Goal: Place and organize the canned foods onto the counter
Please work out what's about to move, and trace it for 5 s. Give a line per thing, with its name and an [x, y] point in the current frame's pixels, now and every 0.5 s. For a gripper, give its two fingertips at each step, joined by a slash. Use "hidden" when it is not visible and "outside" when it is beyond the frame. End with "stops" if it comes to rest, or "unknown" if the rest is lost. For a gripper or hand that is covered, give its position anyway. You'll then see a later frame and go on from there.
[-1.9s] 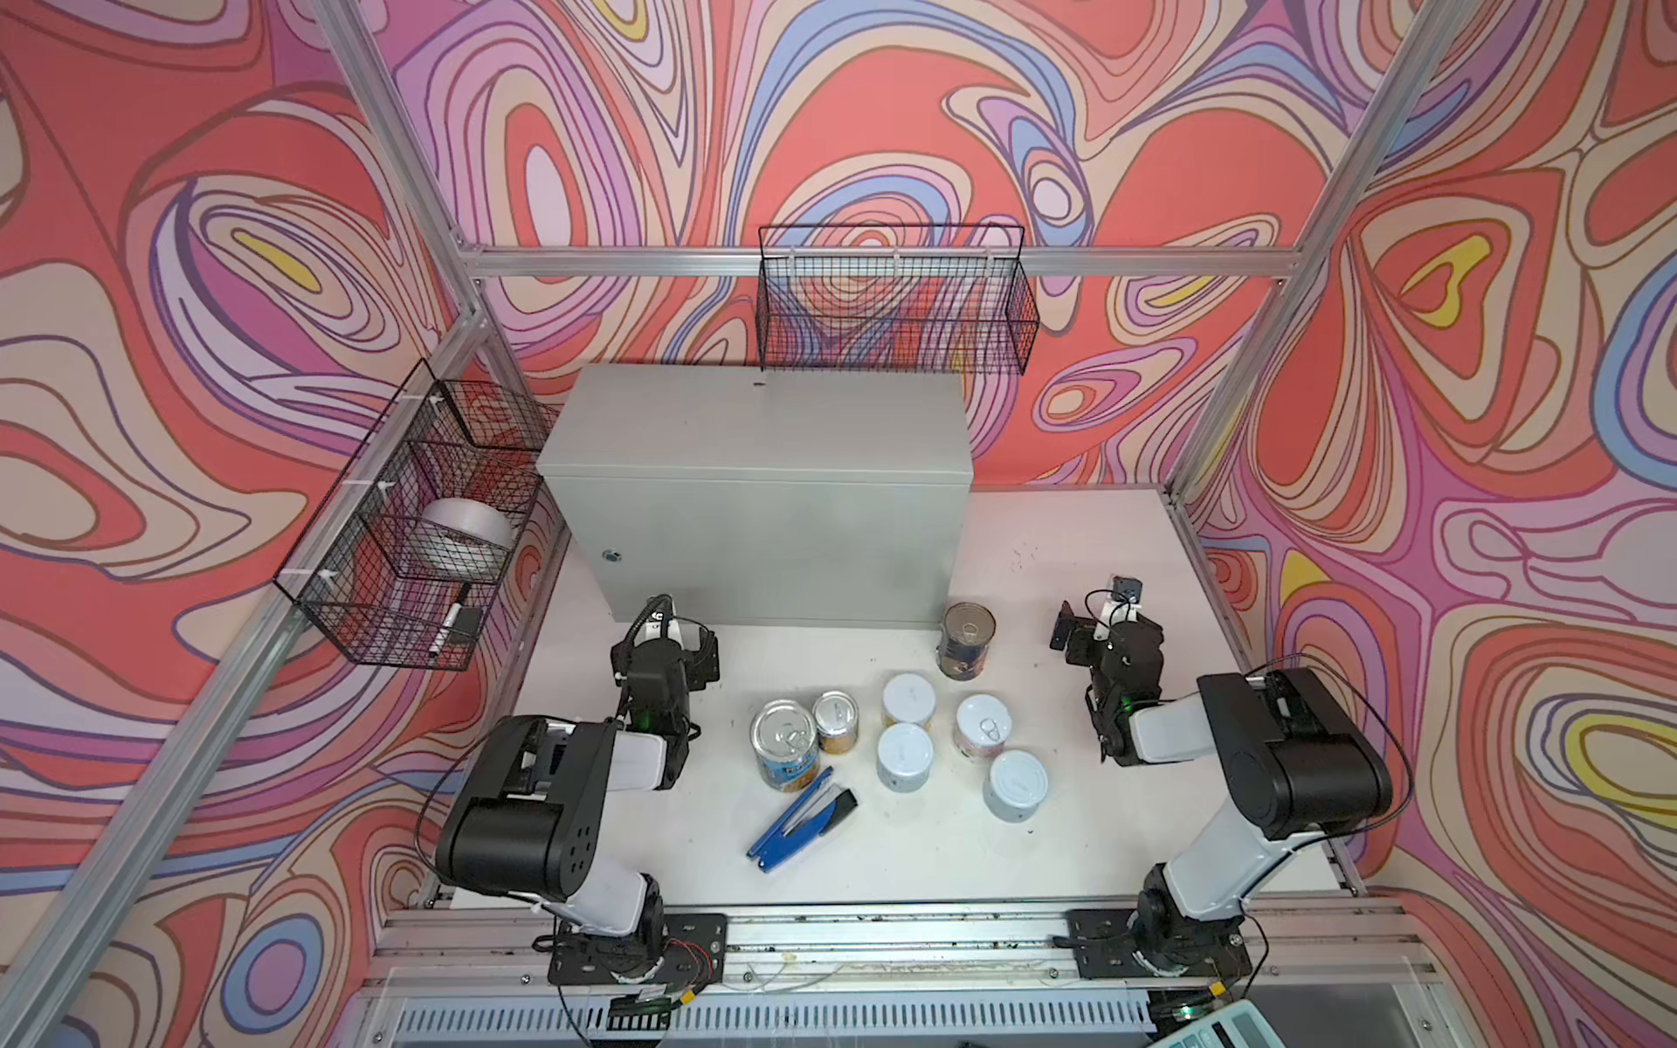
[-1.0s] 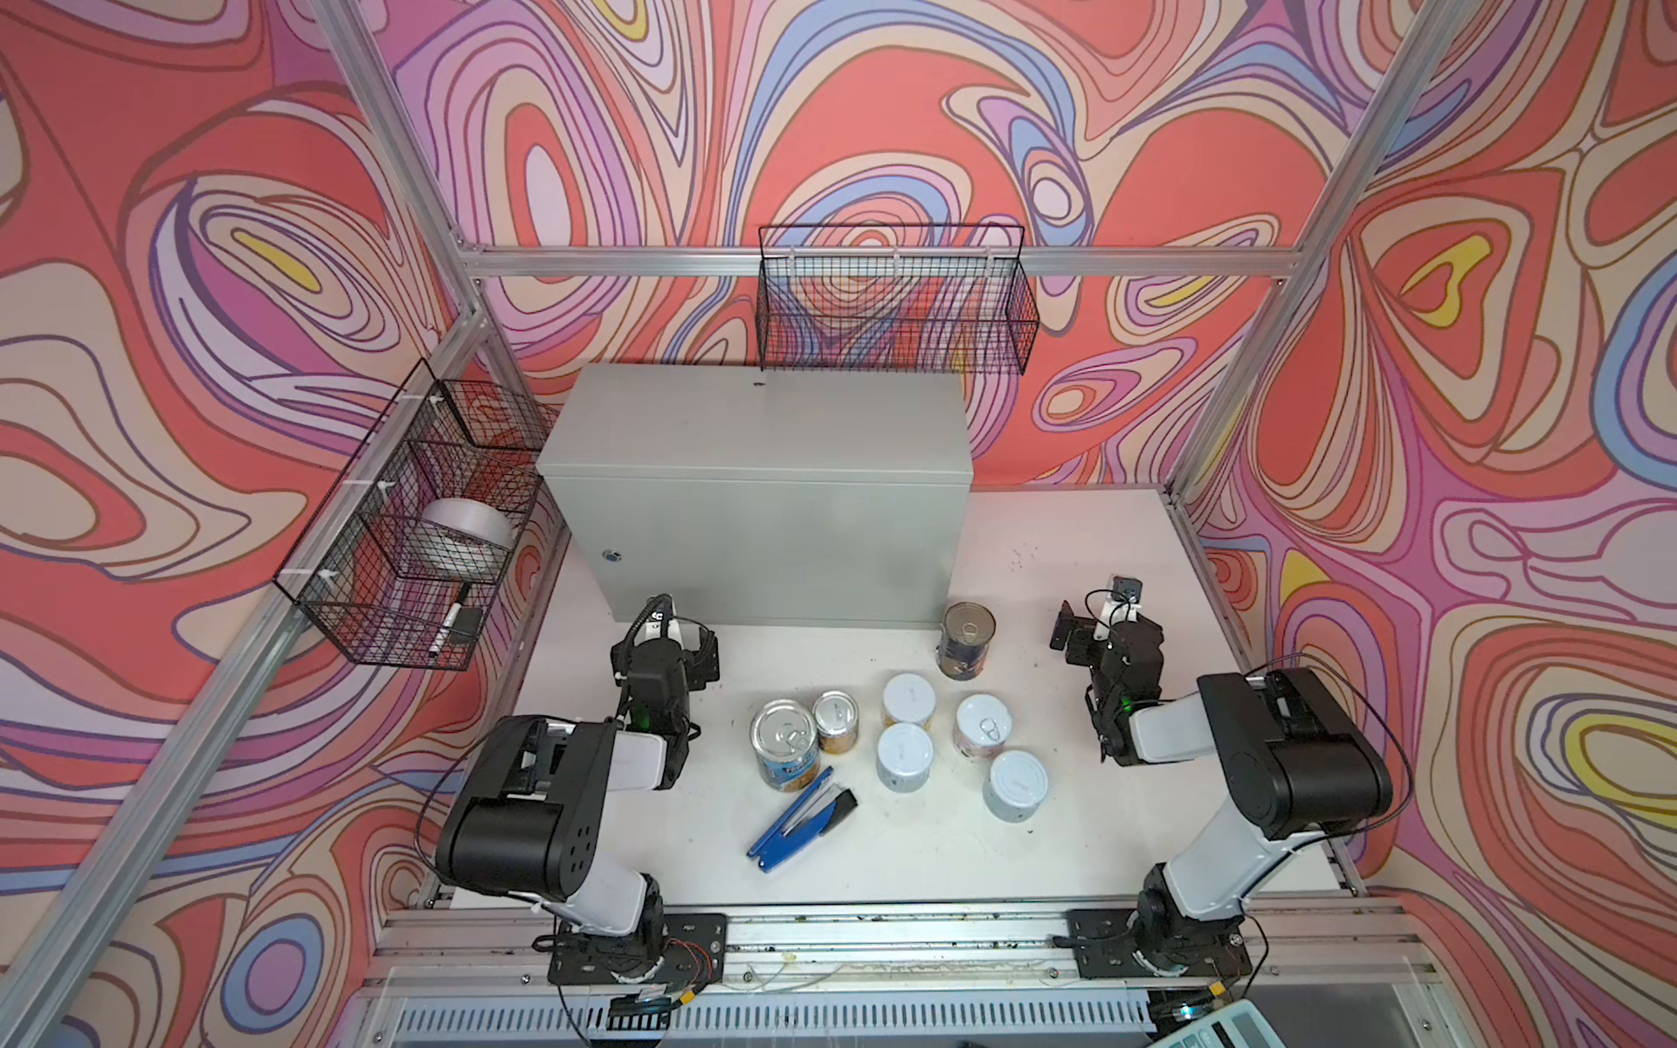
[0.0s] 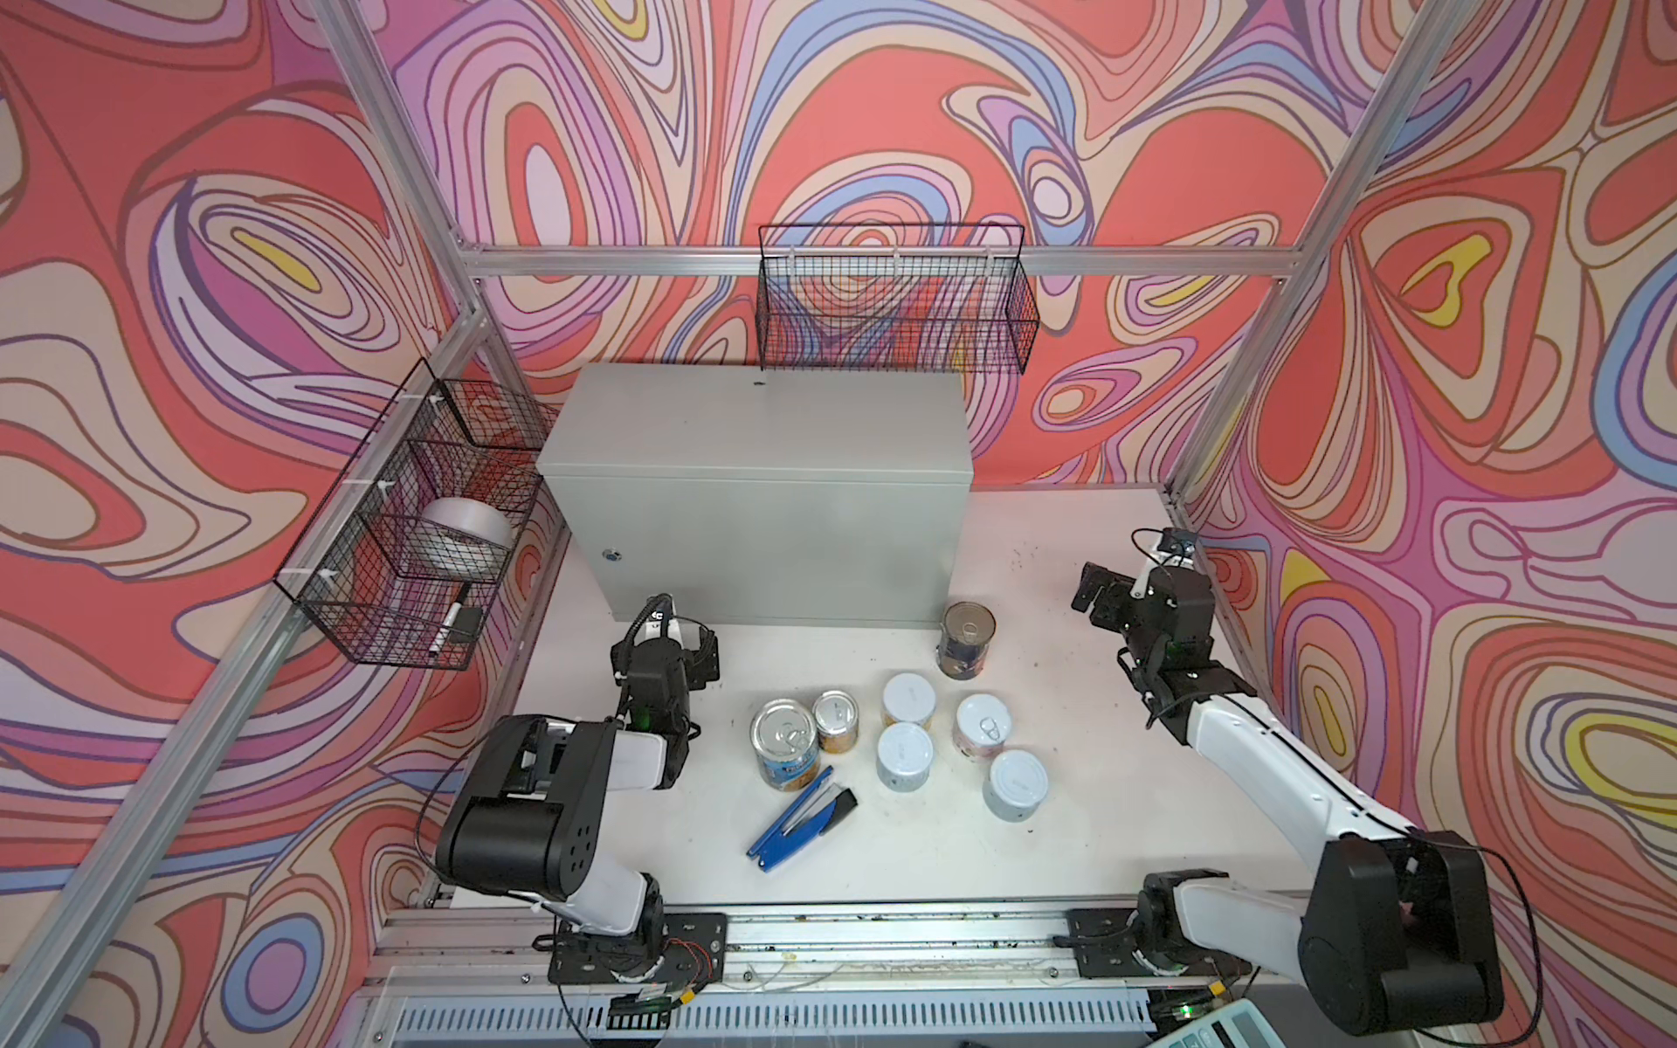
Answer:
robot's left gripper: [636, 636]/[700, 631] [635, 632]/[698, 627] [647, 619]/[716, 615] [656, 635]/[726, 634] [676, 623]/[745, 625] [694, 621]/[764, 623] [687, 625]/[760, 629] [660, 627]/[736, 627] [651, 625]/[728, 624] [654, 618]/[731, 617] [688, 619]/[760, 622]
robot's right gripper: [1087, 567]/[1152, 587] [1033, 594]/[1092, 605] [1001, 601]/[1062, 606] [964, 622]/[1025, 619] [951, 640]/[1013, 635] [942, 646]/[1002, 641] [944, 641]/[1000, 637] [941, 632]/[989, 627] stops

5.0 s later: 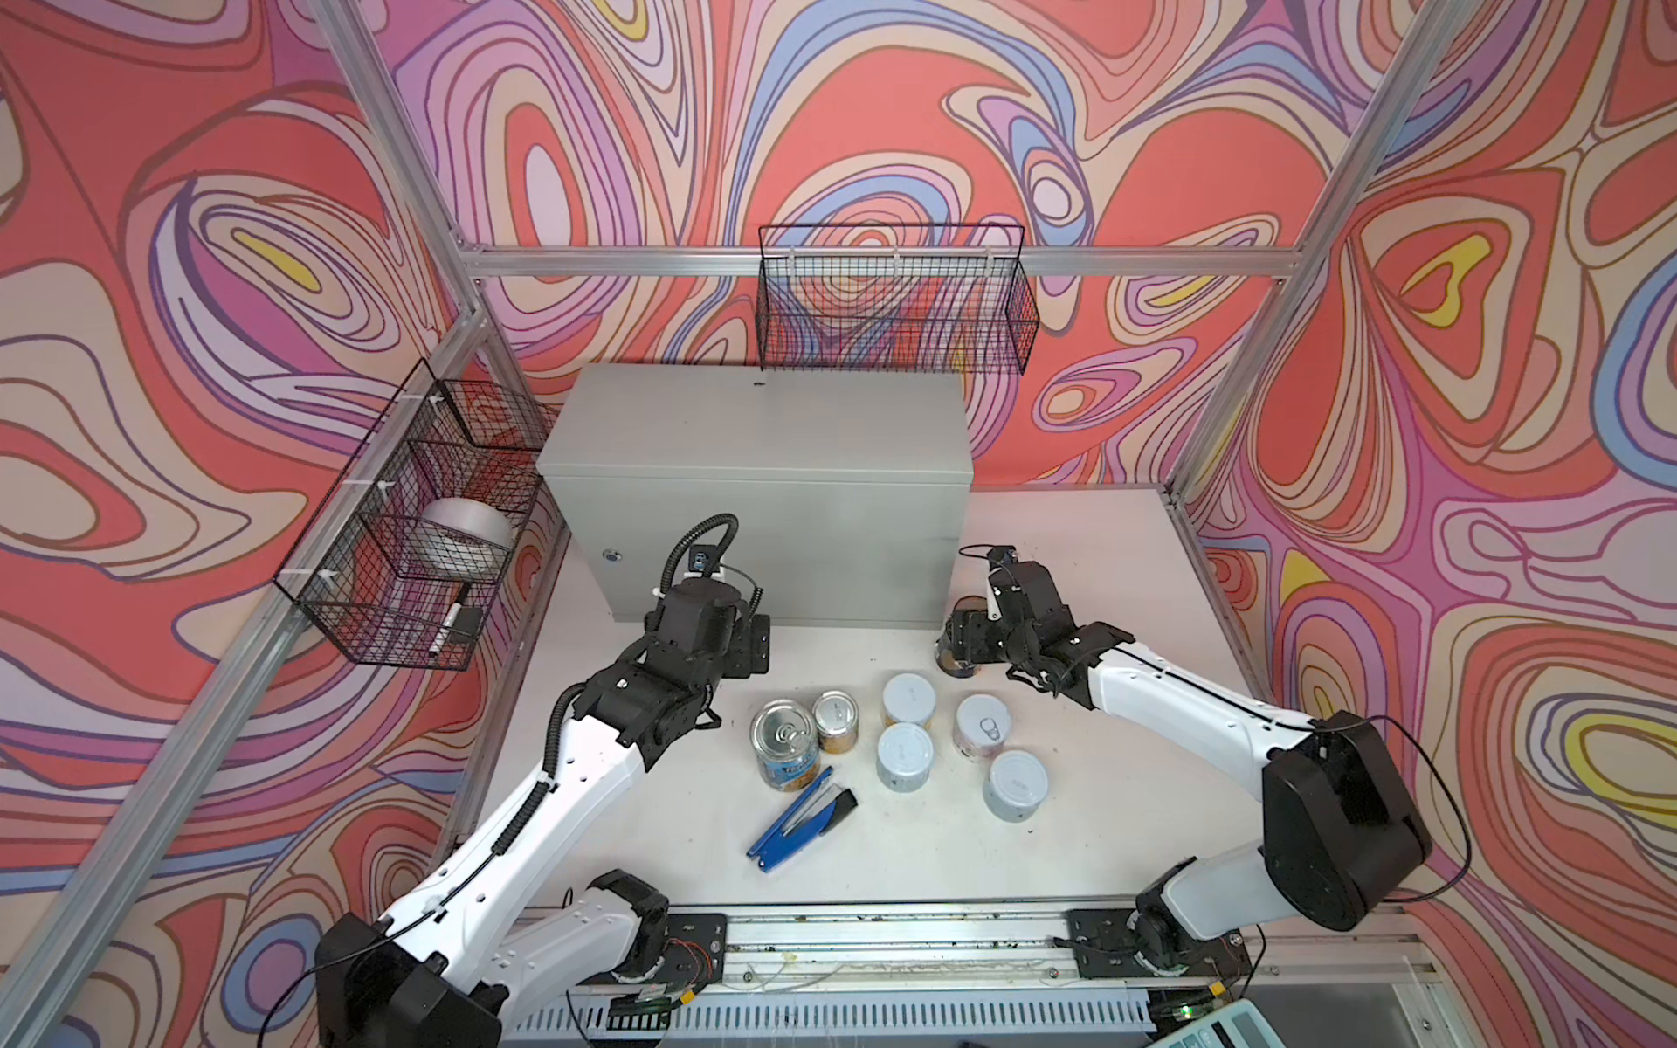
dark navy labeled can: [962, 637] [962, 626] [957, 618] [942, 621] [931, 628] [926, 627] [923, 626] [920, 624] [893, 592] [870, 582] [841, 513]
robot's left gripper: [684, 619]/[756, 622] [733, 613]/[798, 624] [844, 654]/[897, 698] [889, 643]/[939, 696] [900, 629]/[949, 685] [900, 626]/[950, 680] [910, 605]/[954, 649] [911, 602]/[951, 642] [893, 597]/[937, 627] [848, 579]/[898, 600] [816, 512]/[873, 536]
robot's right gripper: [948, 626]/[995, 624] [956, 612]/[1003, 612] [948, 605]/[994, 604] [936, 601]/[978, 600] [922, 613]/[958, 613] [915, 610]/[948, 612] [916, 605]/[948, 608] [915, 600]/[948, 603] [920, 598]/[950, 598] [927, 610]/[952, 604] [930, 612]/[949, 600]

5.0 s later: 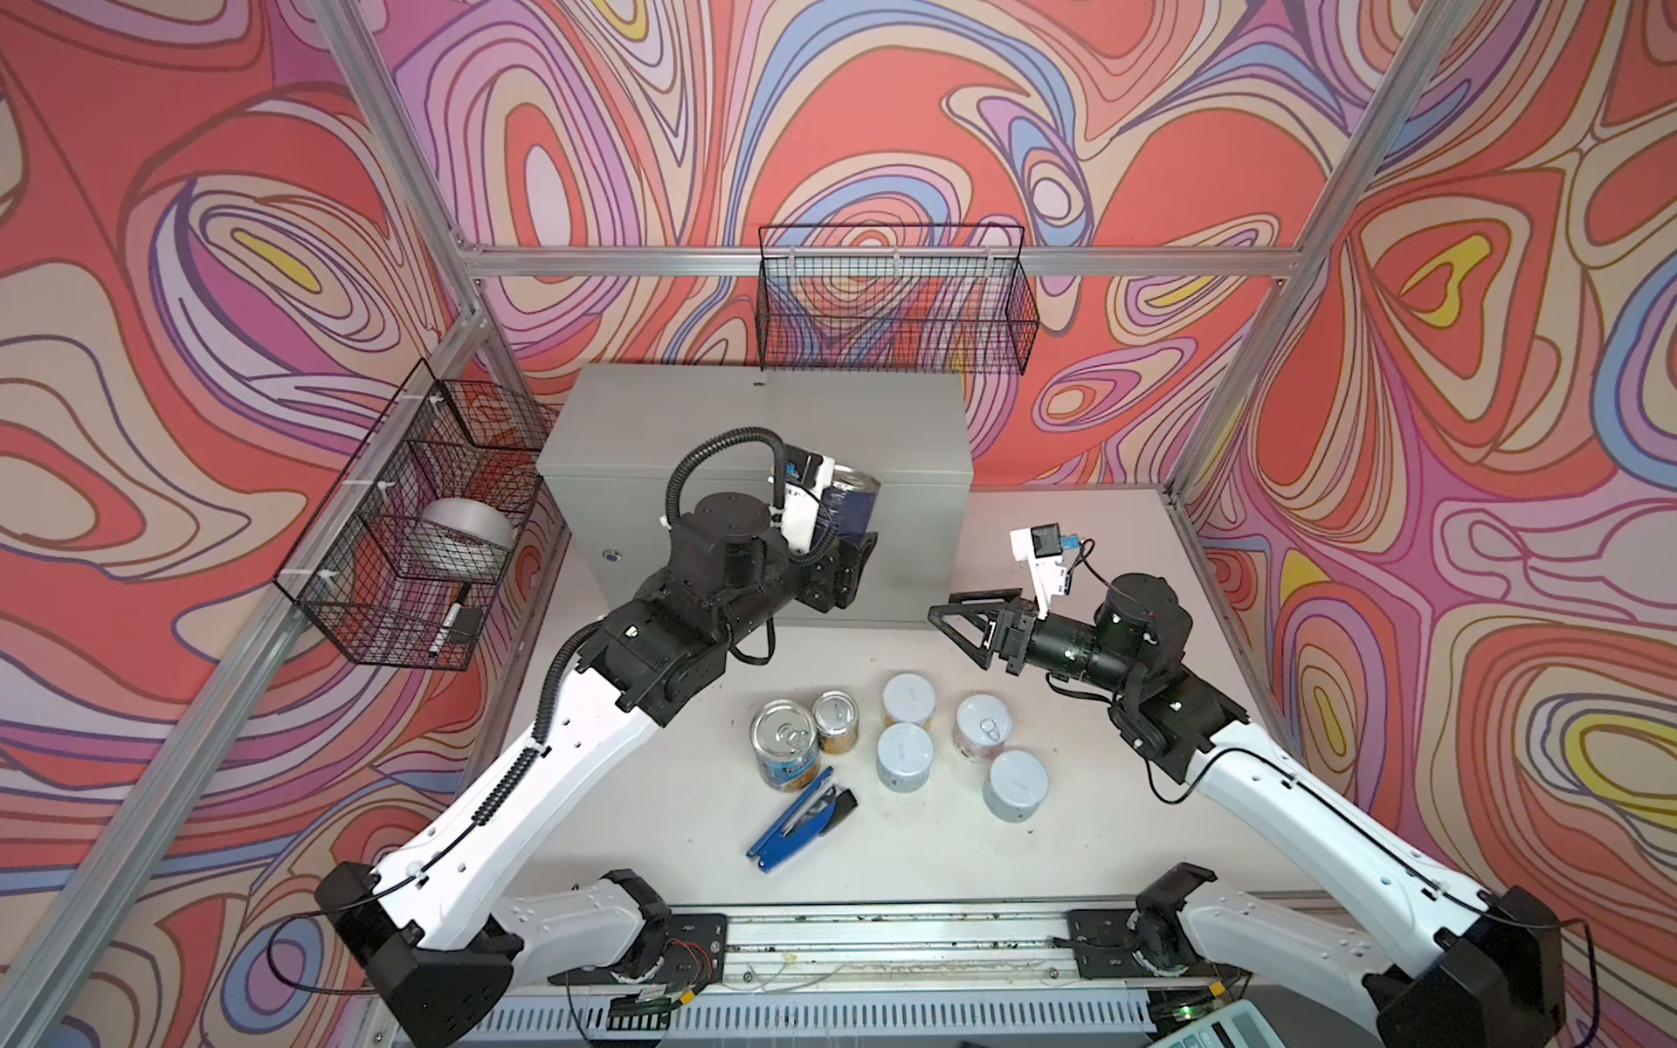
dark navy labeled can: [841, 514] [757, 416] [692, 374] [641, 329] [637, 327] [630, 346] [616, 352] stops
robot's left gripper: [816, 512]/[873, 536] [724, 419]/[791, 434] [639, 355]/[708, 359] [592, 289]/[662, 289] [608, 331]/[668, 332] [601, 342]/[659, 343] [591, 346]/[646, 343] [591, 355]/[661, 354] [579, 369]/[651, 364] [555, 382]/[631, 370] [549, 431]/[624, 411]
robot's right gripper: [930, 612]/[949, 600] [937, 623]/[955, 602] [968, 628]/[993, 605] [967, 620]/[999, 607] [970, 618]/[1003, 609] [970, 614]/[1003, 610] [971, 612]/[1004, 610] [973, 610]/[1007, 610] [972, 610]/[1007, 610] [965, 623]/[1004, 624] [953, 613]/[991, 614]

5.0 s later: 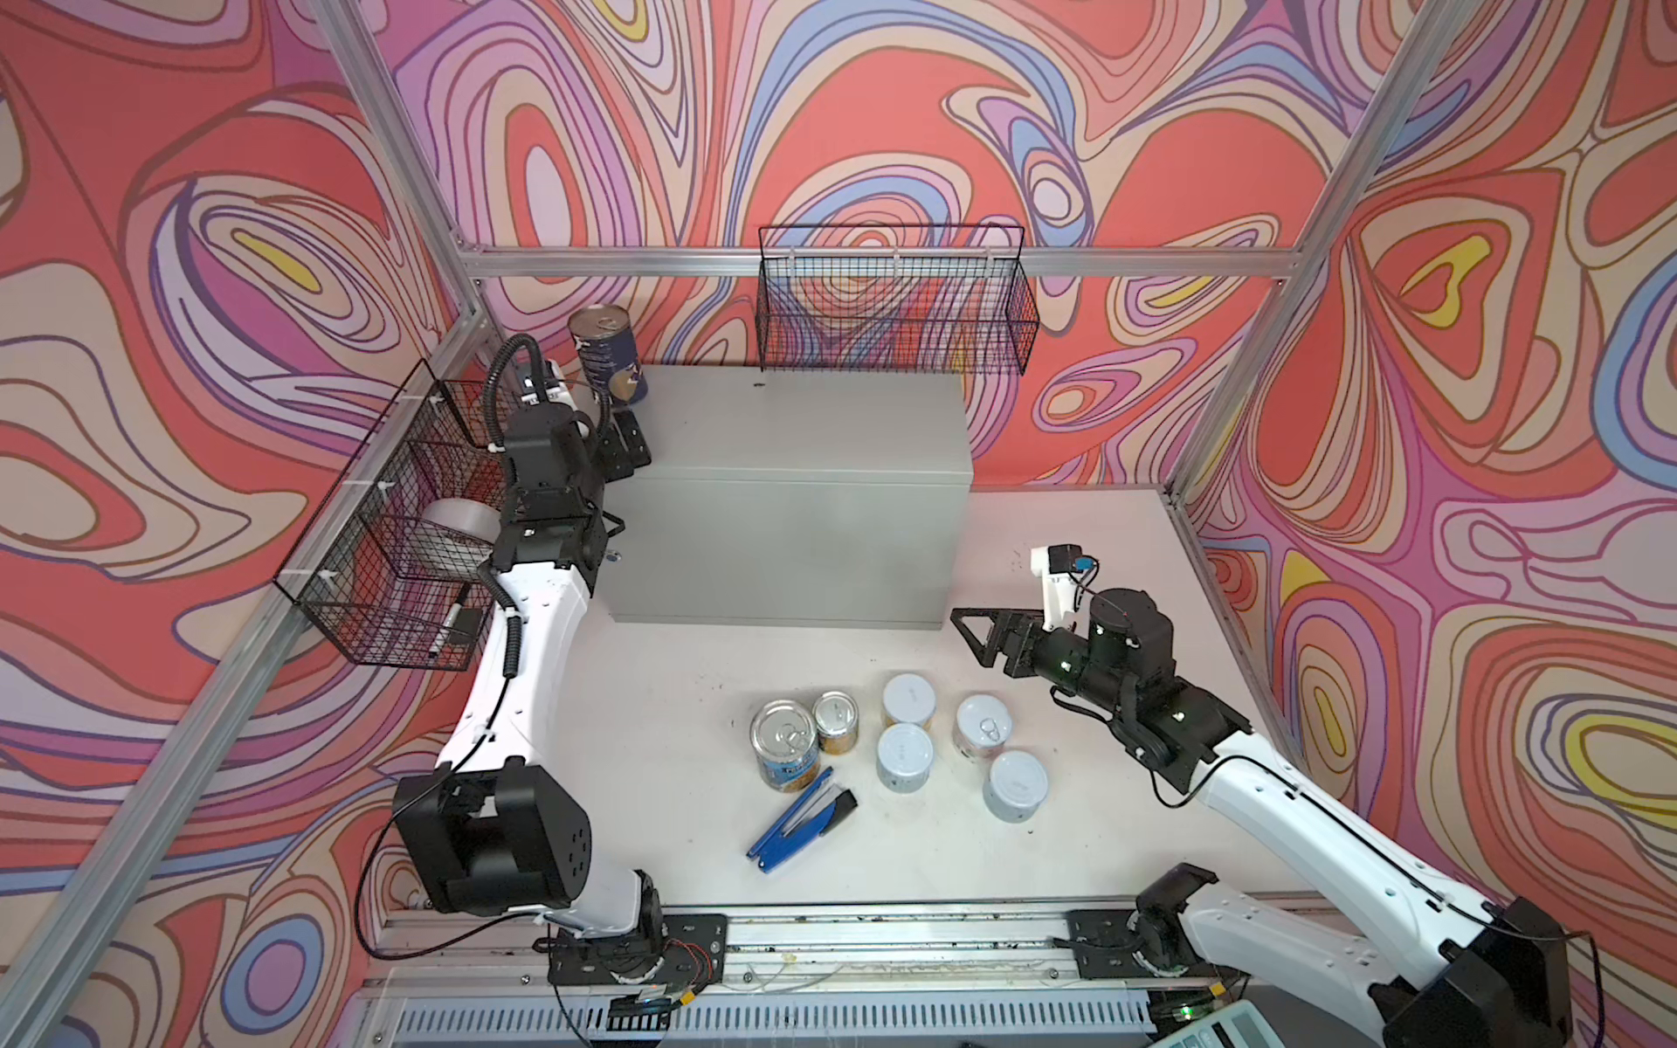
robot's left gripper: [549, 431]/[624, 411] [587, 520]/[661, 500] [609, 638]/[683, 622] [625, 693]/[697, 680] [617, 695]/[691, 685] [602, 697]/[679, 685] stops
robot's right gripper: [953, 613]/[991, 614] [883, 649]/[923, 635] [812, 743]/[860, 704] [773, 752]/[826, 706] [743, 784]/[797, 733] [734, 782]/[790, 733] [738, 776]/[796, 727] [752, 760]/[812, 712] stops

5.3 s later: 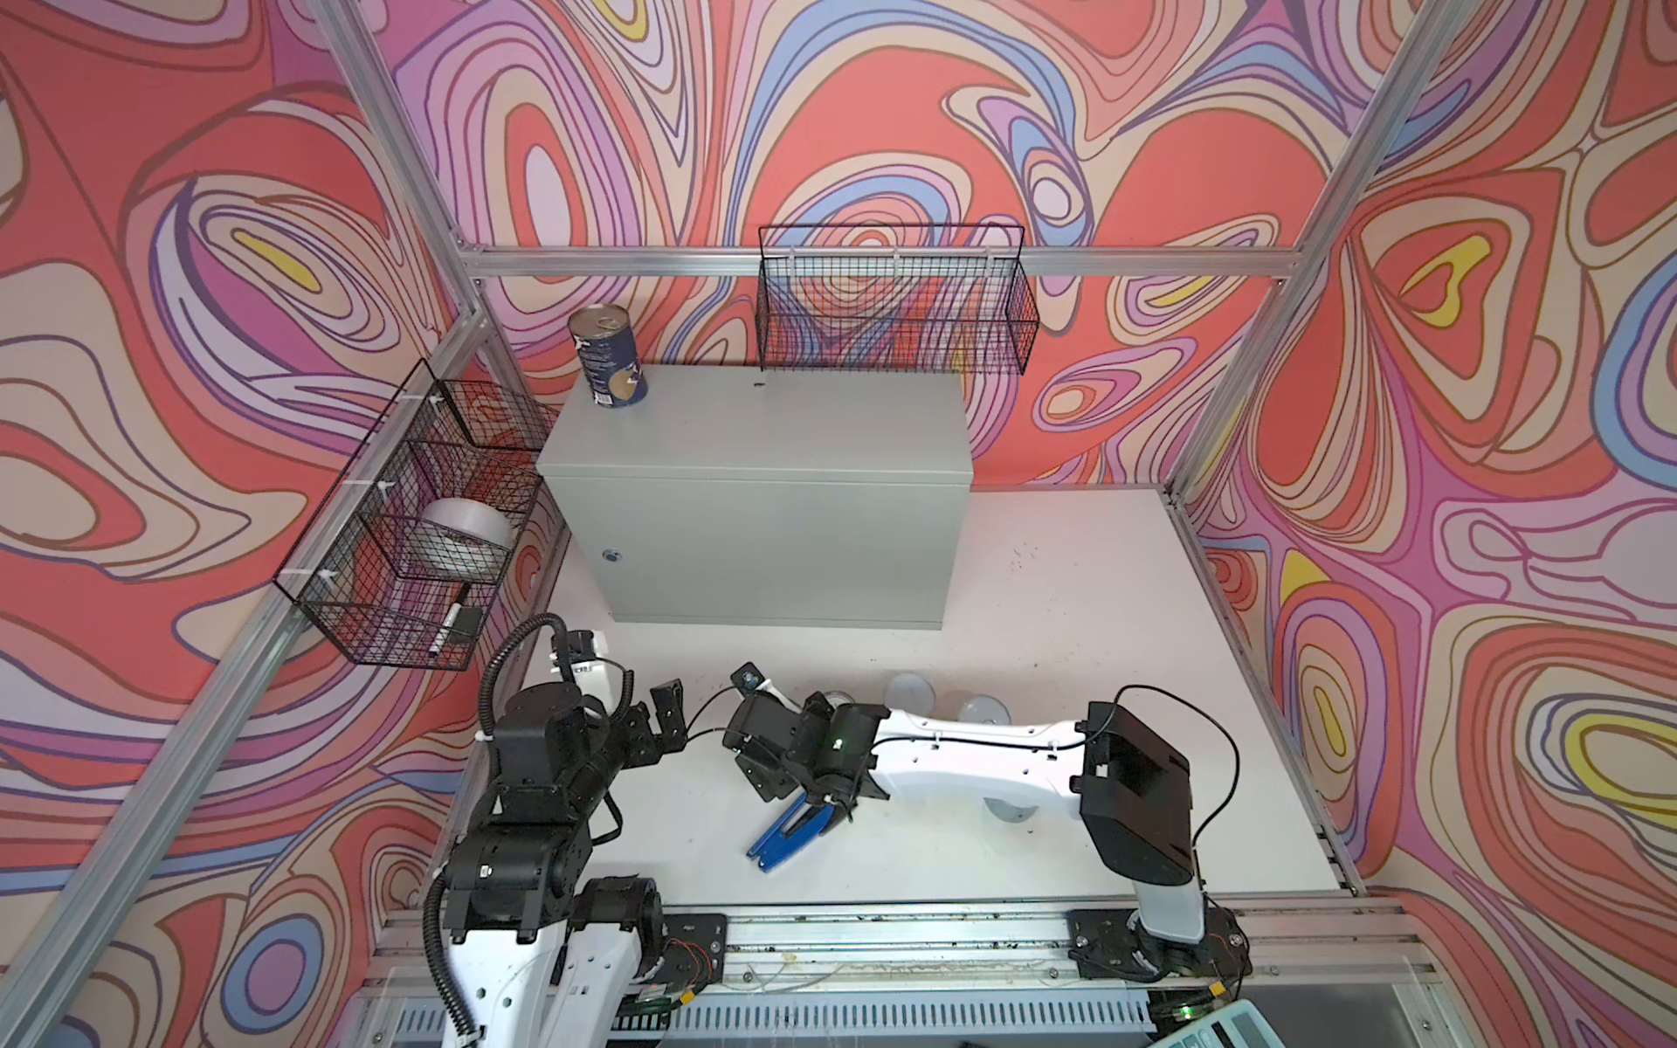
light blue labeled can with silver lid: hidden hidden hidden hidden hidden [797, 702] [804, 692] [818, 673] [840, 665] [866, 659] [891, 652]
robot's left gripper: [602, 698]/[679, 685] [603, 698]/[680, 685] [604, 698]/[680, 684] [602, 698]/[679, 684] [613, 695]/[686, 679] [629, 689]/[697, 670] [651, 684]/[717, 670] [692, 674]/[757, 673] [745, 675]/[806, 691] [813, 688]/[868, 725] [843, 658]/[895, 701]
robot's right gripper: [756, 756]/[805, 716] [747, 750]/[800, 709] [747, 755]/[800, 714] [747, 747]/[796, 709] [750, 736]/[799, 701] [776, 709]/[825, 680] [784, 699]/[833, 670] [794, 678]/[845, 651] [835, 670]/[886, 651] [873, 643]/[923, 628] [886, 653]/[930, 642]

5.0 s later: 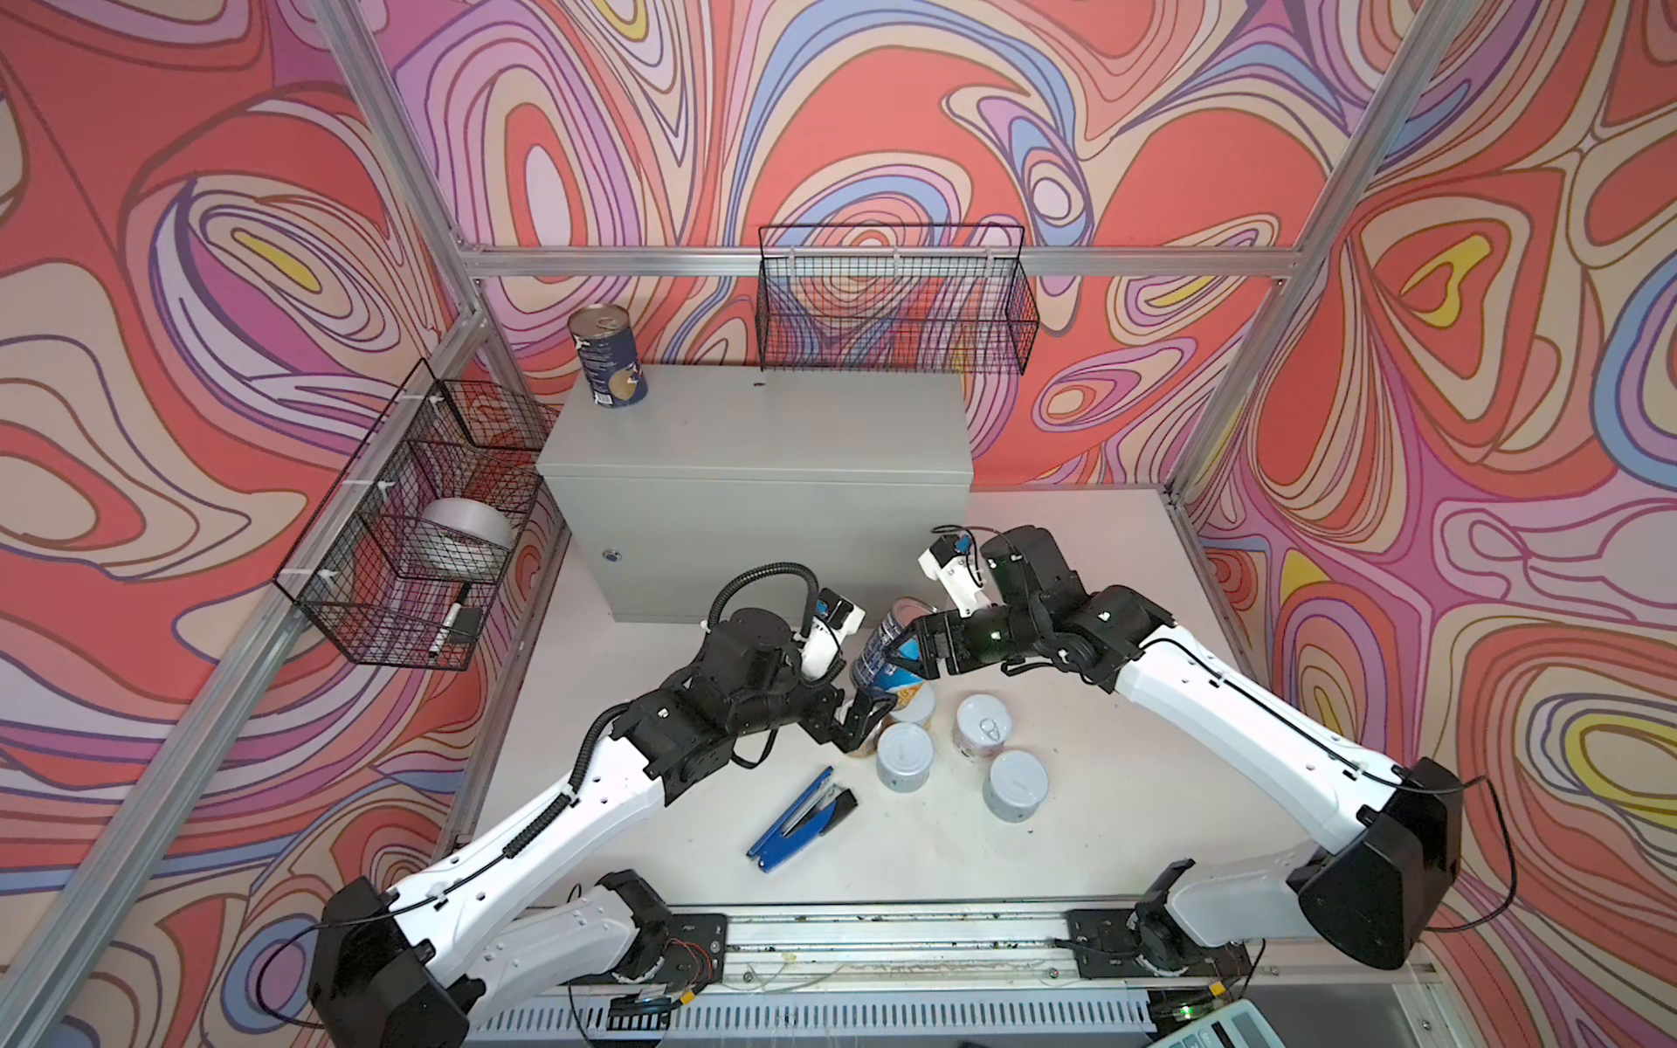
robot's left gripper: [843, 658]/[895, 701] [861, 653]/[909, 698] [863, 645]/[912, 689] [868, 637]/[918, 682] [875, 633]/[922, 676] [880, 634]/[923, 674] [877, 632]/[922, 667] [874, 629]/[920, 663] [869, 632]/[915, 665] [871, 627]/[917, 661] [851, 622]/[902, 652]
robot's right gripper: [886, 653]/[930, 642] [885, 656]/[924, 648] [882, 654]/[919, 648] [879, 652]/[915, 647] [879, 651]/[914, 646] [878, 650]/[913, 647] [876, 646]/[911, 642] [875, 643]/[910, 637] [890, 644]/[922, 631] [901, 642]/[932, 622] [918, 633]/[965, 615]

